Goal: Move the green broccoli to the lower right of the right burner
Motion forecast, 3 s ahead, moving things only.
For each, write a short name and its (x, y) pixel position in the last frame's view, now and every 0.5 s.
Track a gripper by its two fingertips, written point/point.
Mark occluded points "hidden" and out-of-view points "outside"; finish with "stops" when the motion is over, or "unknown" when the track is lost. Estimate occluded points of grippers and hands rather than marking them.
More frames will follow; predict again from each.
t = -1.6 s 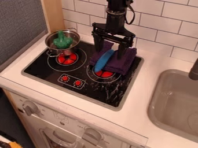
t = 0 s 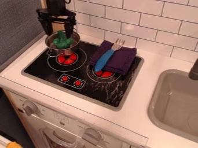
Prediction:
green broccoli: (63, 41) (63, 41) (63, 41) (70, 36) (87, 45) (105, 72) (107, 75)
black robot gripper: (49, 35)/(68, 38) (50, 38)/(69, 40) (55, 38)/(66, 39) (65, 33)/(72, 34) (82, 40)/(88, 42) (99, 67)/(107, 70) (101, 69)/(109, 73)

